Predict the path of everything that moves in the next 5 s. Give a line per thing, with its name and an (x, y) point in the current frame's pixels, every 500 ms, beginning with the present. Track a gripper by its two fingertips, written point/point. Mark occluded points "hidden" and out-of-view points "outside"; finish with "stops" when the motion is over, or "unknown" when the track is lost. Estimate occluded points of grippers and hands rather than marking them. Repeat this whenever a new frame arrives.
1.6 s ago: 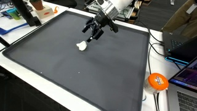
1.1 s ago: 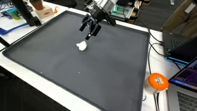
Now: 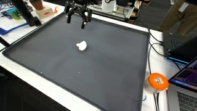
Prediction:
gripper: (69, 24)/(83, 29) (69, 26)/(83, 31) (81, 27)/(94, 32) (73, 7)/(90, 10) (70, 5)/(87, 4) (71, 4)/(87, 6) (78, 13)/(92, 18) (81, 32)/(92, 38) (81, 37)/(90, 44) (80, 43)/(86, 48) (83, 42)/(84, 43)

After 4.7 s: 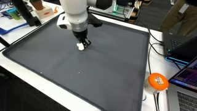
white putty lump: (81, 46) (81, 42) (81, 39) (81, 37) (83, 38) stops
gripper: (81, 44)/(85, 47) (83, 39)/(84, 40) (83, 36)/(87, 40) (83, 34)/(92, 41) (86, 36)/(95, 42) (80, 35)/(90, 42) (75, 29)/(85, 38) (66, 7)/(78, 18) (66, 5)/(81, 15) (70, 11)/(84, 20) (74, 26)/(87, 33)

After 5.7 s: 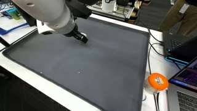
gripper: (71, 33)/(83, 41) (70, 32)/(83, 40) (73, 34)/(84, 42) (75, 34)/(85, 41) (76, 30)/(87, 38) (78, 32)/(88, 39) (78, 35)/(88, 42) (77, 36)/(87, 43) (72, 34)/(83, 43) (74, 21)/(84, 30) (76, 18)/(86, 26)

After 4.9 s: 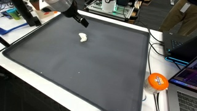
gripper: (76, 18)/(86, 26) (76, 22)/(85, 29) (79, 22)/(87, 29) (80, 20)/(88, 27) (77, 21)/(86, 28) (77, 24)/(85, 30) (77, 23)/(86, 29) (78, 22)/(87, 28) (77, 24)/(86, 29) stops

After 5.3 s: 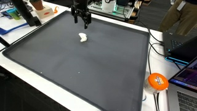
gripper: (76, 23)/(86, 29) (76, 25)/(86, 29) (77, 26)/(87, 29) (76, 26)/(87, 30) (80, 29)/(91, 31) (79, 30)/(91, 33) (79, 30)/(91, 33) (78, 30)/(90, 32) (79, 28)/(90, 31) (81, 29)/(93, 32) (80, 29)/(92, 31)

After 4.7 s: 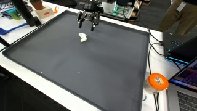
gripper: (81, 29)/(92, 32) (80, 29)/(92, 32) (81, 30)/(92, 33) (81, 30)/(93, 33) (82, 30)/(93, 34) (80, 30)/(91, 34) (79, 30)/(89, 35) (79, 30)/(89, 36) (79, 31)/(89, 37) (79, 32)/(89, 38) (78, 30)/(89, 36)

